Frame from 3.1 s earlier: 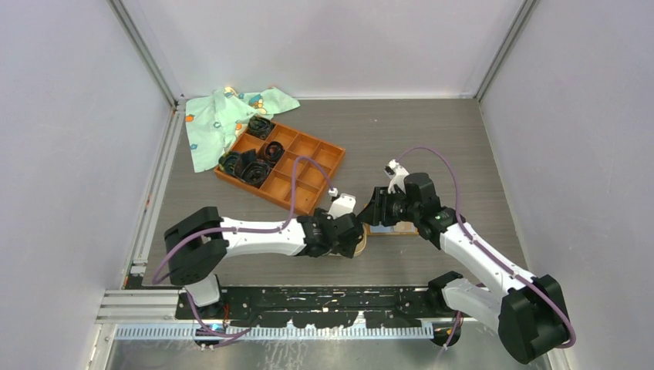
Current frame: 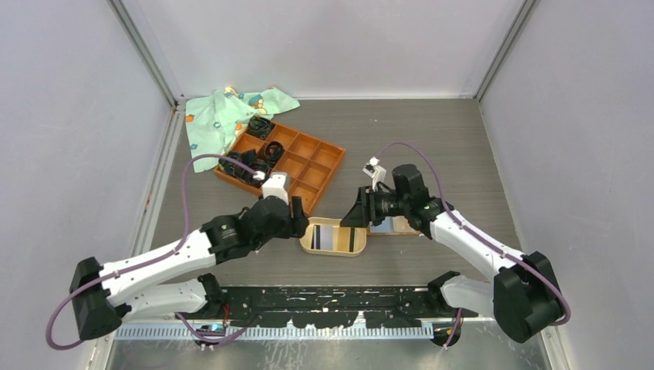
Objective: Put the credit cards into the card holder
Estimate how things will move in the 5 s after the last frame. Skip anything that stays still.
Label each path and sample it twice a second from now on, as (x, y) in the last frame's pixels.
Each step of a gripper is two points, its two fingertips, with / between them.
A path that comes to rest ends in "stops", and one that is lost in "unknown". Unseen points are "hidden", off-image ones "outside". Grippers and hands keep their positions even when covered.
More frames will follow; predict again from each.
robot's left gripper: (290, 219)/(308, 221) (286, 225)/(301, 226) (291, 232)/(305, 231) (296, 235)/(308, 234) (301, 238)/(304, 238) (302, 238)/(305, 237) (303, 237)/(306, 237) (306, 239)/(310, 238) (307, 240)/(313, 239) (309, 239)/(316, 239) (310, 237)/(320, 236)
robot's right gripper: (341, 223)/(347, 221) (326, 229)/(336, 228) (326, 227)/(337, 228) (325, 231)/(336, 232) (321, 231)/(331, 232) (318, 231)/(326, 233) (314, 232)/(324, 234) (313, 230)/(323, 232) stops

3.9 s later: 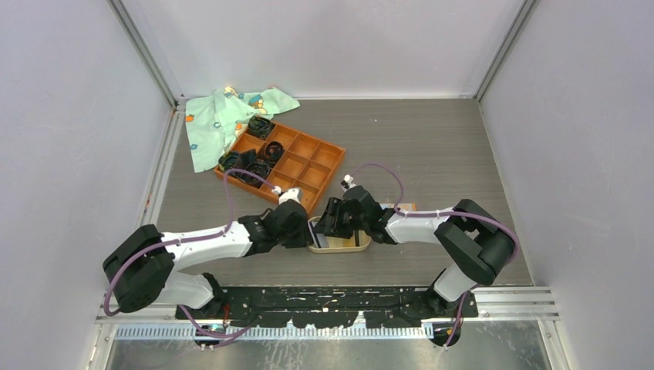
silver card with black stripe: (321, 235) (326, 235) (330, 234) (333, 234) (333, 233) (333, 233) (334, 233) (337, 235) (338, 237) (335, 238) (332, 239)
robot's left gripper: (307, 240)/(313, 239) (309, 239)/(316, 239) (309, 237)/(320, 236) (311, 220)/(322, 220) (323, 217)/(334, 225) (319, 214)/(331, 221) (293, 216)/(313, 221) (295, 223)/(313, 225) (302, 227)/(318, 228) (309, 229)/(323, 230) (308, 228)/(321, 229)
robot's right gripper: (313, 230)/(324, 233) (313, 229)/(324, 232) (315, 226)/(326, 229) (323, 214)/(333, 211) (348, 217)/(356, 212) (350, 223)/(358, 220) (346, 230)/(365, 229) (343, 229)/(369, 232) (339, 230)/(366, 233) (328, 230)/(351, 233) (322, 228)/(342, 231)

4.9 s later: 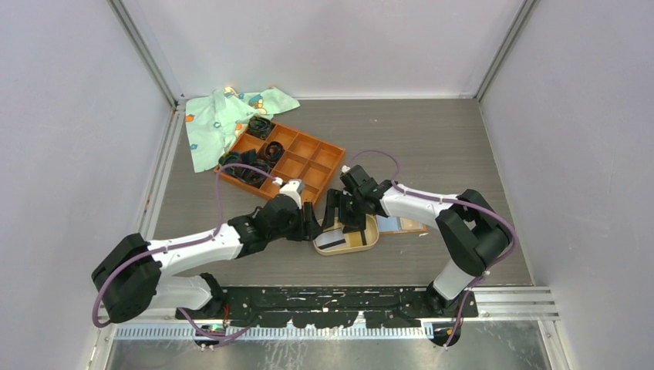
beige oval tray: (345, 234) (345, 234) (345, 234) (345, 234) (345, 234) (345, 233) (344, 232) (339, 234) (334, 237) (333, 233) (332, 228)
silver card with black stripe: (331, 239) (333, 238) (332, 238) (332, 238) (332, 238) (331, 237) (330, 236) (326, 235) (321, 234) (320, 231) (320, 227)
gold card with black stripe: (358, 234) (358, 234) (358, 234) (358, 234) (358, 234) (357, 234) (356, 234) (351, 237) (345, 242) (343, 239) (341, 235)
robot's left gripper: (308, 228)/(321, 229) (303, 222)/(316, 223) (296, 215)/(315, 217) (302, 220)/(315, 222) (302, 230)/(313, 231) (308, 234)/(316, 234) (312, 229)/(315, 229) (306, 227)/(308, 227) (305, 219)/(306, 220) (308, 213)/(309, 213) (308, 202)/(309, 203)
robot's right gripper: (322, 228)/(342, 231) (323, 225)/(338, 224) (343, 238)/(341, 215) (340, 235)/(333, 218) (335, 240)/(329, 225) (338, 246)/(333, 230) (337, 244)/(333, 228) (336, 241)/(331, 223) (325, 223)/(325, 206) (336, 224)/(343, 201) (334, 209)/(345, 192)

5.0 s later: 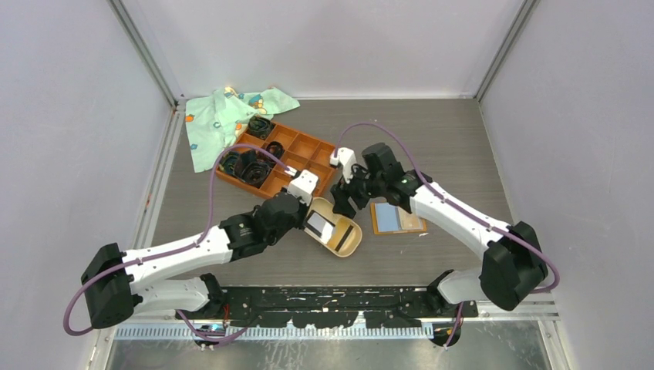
beige oval tray: (332, 228) (330, 228) (331, 232) (329, 237) (328, 240) (327, 242) stops
silver card with black stripe: (320, 227) (326, 232) (333, 238) (336, 243) stops
gold card with black stripe: (341, 235) hidden hidden hidden hidden hidden hidden hidden hidden (334, 247) (334, 247)
black card: hidden hidden (318, 230) (316, 238) (315, 241) (313, 244) stops
robot's left gripper: (308, 202)/(309, 203) (309, 204)/(310, 205) (309, 207)/(310, 208) (304, 217)/(305, 218) (300, 222)/(301, 223) (298, 225)/(299, 226) (296, 228)/(296, 228) (294, 228)/(295, 228) (293, 228)/(294, 228) (289, 224)/(300, 225) (306, 216)/(323, 219)
robot's right gripper: (334, 210)/(345, 192) (337, 222)/(343, 203) (341, 246)/(339, 226) (340, 251)/(339, 230) (337, 255)/(336, 234) (333, 258)/(330, 237) (331, 254)/(329, 237) (331, 251)/(330, 236) (331, 247)/(331, 235) (332, 218)/(335, 204) (347, 217)/(359, 200)

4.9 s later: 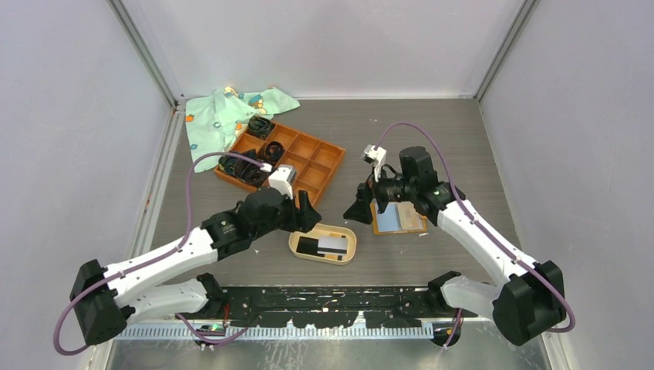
robot's left gripper: (302, 213)/(320, 216) (317, 231)/(333, 234) (314, 235)/(331, 239) (316, 237)/(331, 240) (323, 242)/(335, 243) (322, 227)/(332, 235) (329, 230)/(334, 245) (330, 234)/(334, 249) (330, 237)/(334, 252) (330, 241)/(334, 250) (330, 238)/(334, 244)
robot's right gripper: (344, 215)/(355, 196) (356, 228)/(365, 219) (353, 231)/(362, 225) (345, 229)/(355, 229) (345, 230)/(354, 230) (341, 231)/(352, 222) (355, 234)/(362, 219) stops

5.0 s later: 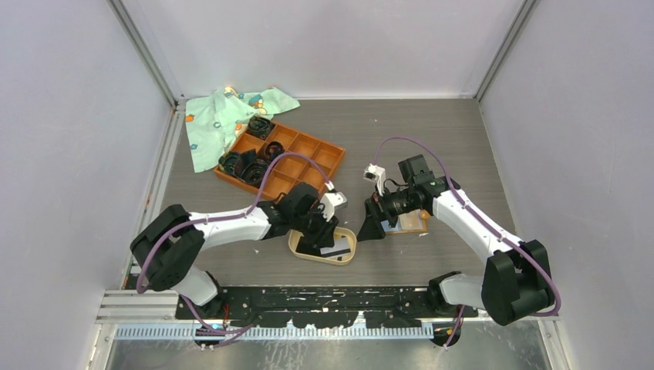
robot's left gripper: (330, 238)/(334, 244) (329, 232)/(335, 241) (327, 240)/(333, 247) (326, 240)/(333, 248) (322, 222)/(329, 231) (295, 213)/(305, 220) (284, 221)/(295, 225) (282, 225)/(292, 228) stops
robot's right gripper: (358, 237)/(366, 223) (358, 237)/(366, 223) (358, 237)/(366, 223) (358, 239)/(367, 224) (365, 253)/(365, 227) (346, 243)/(346, 240) (332, 246)/(331, 244) (339, 253)/(334, 246) (345, 257)/(332, 240) (343, 253)/(332, 240) (342, 247)/(330, 238)

